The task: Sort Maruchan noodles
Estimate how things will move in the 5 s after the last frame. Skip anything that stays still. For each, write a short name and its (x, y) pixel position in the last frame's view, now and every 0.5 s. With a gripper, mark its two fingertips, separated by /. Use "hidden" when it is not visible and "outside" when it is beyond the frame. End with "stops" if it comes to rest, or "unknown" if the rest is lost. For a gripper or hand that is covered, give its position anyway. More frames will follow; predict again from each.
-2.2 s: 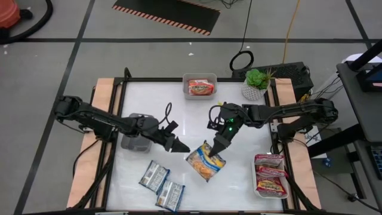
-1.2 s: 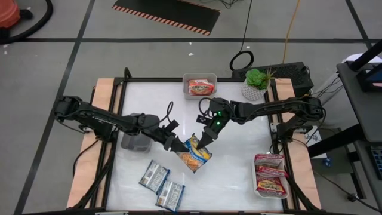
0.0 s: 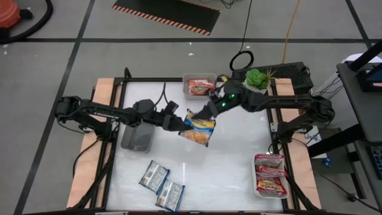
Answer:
blue Maruchan noodle packet: (198, 128) (197, 110) (195, 99) (195, 99) (194, 93) (194, 92) (193, 92) (193, 96) (192, 108) (191, 120) (191, 125)
robot's left gripper: (194, 130)/(192, 130) (194, 115)/(191, 116) (192, 101)/(191, 103) (192, 99)/(191, 101) (192, 97)/(192, 99) (191, 93)/(191, 95) (192, 95)/(191, 98) (185, 85)/(184, 89) (179, 86)/(180, 90) (189, 109)/(190, 114) (193, 123)/(193, 127)
robot's right gripper: (191, 117)/(192, 117) (210, 79)/(211, 75) (210, 84)/(210, 80) (210, 90)/(207, 89) (207, 97)/(205, 94) (202, 98)/(202, 96) (202, 97)/(202, 95) (203, 99)/(202, 98) (201, 111)/(201, 109) (202, 124)/(201, 121) (202, 127)/(202, 124)

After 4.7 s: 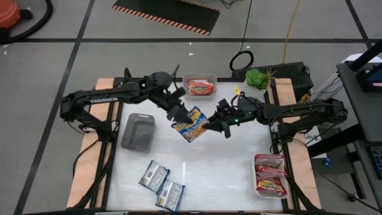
blue Maruchan noodle packet: (191, 124) (191, 125) (191, 124) (184, 120) (169, 118) (150, 120) (143, 121) stops
robot's left gripper: (193, 119)/(193, 123) (193, 123)/(193, 126) (194, 122)/(194, 124) (188, 115)/(187, 118) (166, 118)/(165, 122) (150, 114)/(149, 119) (142, 118)/(141, 124) (144, 118)/(143, 124) (145, 118)/(144, 124) (145, 106)/(145, 120) (144, 122)/(153, 131)
robot's right gripper: (202, 126)/(202, 124) (202, 127)/(202, 124) (202, 127)/(202, 124) (206, 118)/(205, 114) (210, 115)/(210, 111) (210, 114)/(210, 109) (210, 116)/(210, 112) stops

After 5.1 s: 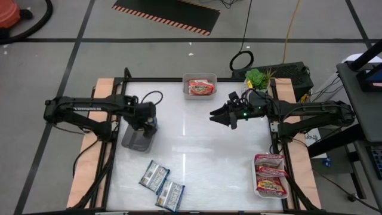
robot's left gripper: (142, 129)/(151, 136) (142, 158)/(151, 160) (141, 189)/(149, 192) (141, 201)/(149, 204) (141, 197)/(149, 201) (143, 192)/(151, 197) (143, 186)/(150, 191) (142, 185)/(149, 190) (139, 183)/(146, 190) (136, 180)/(142, 186) (134, 178)/(136, 187)
robot's right gripper: (210, 118)/(210, 114) (210, 122)/(211, 117) (215, 135)/(214, 129) (223, 144)/(219, 137) (226, 148)/(222, 141) (225, 146)/(221, 139) (220, 142)/(217, 135) (218, 138)/(215, 131) (216, 136)/(214, 130) (213, 132)/(213, 126) (211, 132)/(211, 126)

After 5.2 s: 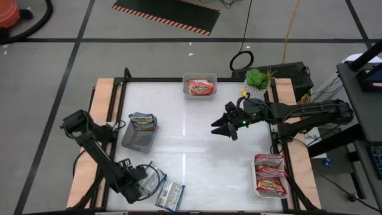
blue Maruchan noodle packet: (151, 178) (151, 178) (151, 178) (156, 178) (160, 177) (164, 175) (165, 175) (168, 169) (175, 166) (182, 162) (184, 158)
robot's left gripper: (131, 176)/(133, 185) (132, 177)/(135, 186) (135, 180)/(136, 185) (140, 183)/(140, 183) (149, 190)/(149, 190) (158, 185)/(158, 185) (158, 183)/(158, 183) (160, 175)/(160, 175) (171, 172)/(171, 172) (176, 165)/(176, 165) (175, 162)/(176, 164)
robot's right gripper: (211, 132)/(211, 126) (211, 132)/(211, 125) (210, 129)/(211, 122) (210, 129)/(211, 122) (210, 128)/(211, 122) (210, 134)/(211, 127) (205, 157)/(203, 146) (189, 167)/(186, 156) (179, 169)/(176, 158) (179, 168)/(177, 161) (179, 162)/(178, 157)

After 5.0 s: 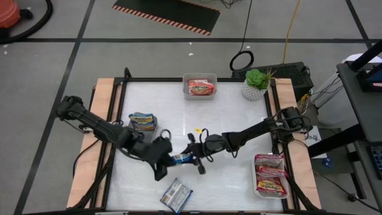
blue Maruchan noodle packet: (184, 158) (183, 145) (194, 103) (220, 77) (228, 68) (222, 74) (218, 76) (214, 78) (211, 80) (211, 81) (208, 79)
robot's left gripper: (175, 162)/(176, 164) (165, 124)/(168, 131) (165, 101)/(169, 109) (164, 79)/(167, 88) (199, 85)/(202, 92) (212, 84)/(215, 94) (211, 85)/(213, 96) (209, 86)/(211, 97) (210, 86)/(212, 96) (210, 88)/(212, 93) (207, 85)/(209, 91)
robot's right gripper: (179, 162)/(178, 157) (186, 148)/(185, 142) (200, 108)/(200, 103) (225, 83)/(223, 79) (236, 73)/(232, 69) (227, 80)/(224, 76) (221, 82)/(219, 78) (218, 81)/(216, 77) (215, 83)/(213, 79) (216, 84)/(213, 80) (219, 82)/(216, 77)

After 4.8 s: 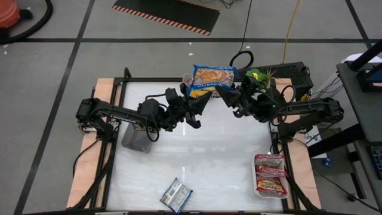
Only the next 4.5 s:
blue Maruchan noodle packet: (211, 82) (203, 76) (173, 67) (153, 91) (145, 115) (148, 130) (146, 135) (145, 131) (143, 127) (142, 125)
robot's left gripper: (210, 87)/(211, 93) (200, 81)/(202, 86) (171, 73)/(172, 78) (143, 82)/(145, 86) (138, 116)/(139, 121) (145, 132)/(146, 137) (144, 130)/(144, 135) (143, 122)/(143, 127) (137, 125)/(136, 130) (138, 119)/(136, 124)
robot's right gripper: (216, 84)/(214, 80) (222, 84)/(217, 76) (225, 90)/(222, 81) (224, 92)/(221, 85) (220, 96)/(218, 89) (218, 95)/(217, 89) (216, 99)/(215, 92) stops

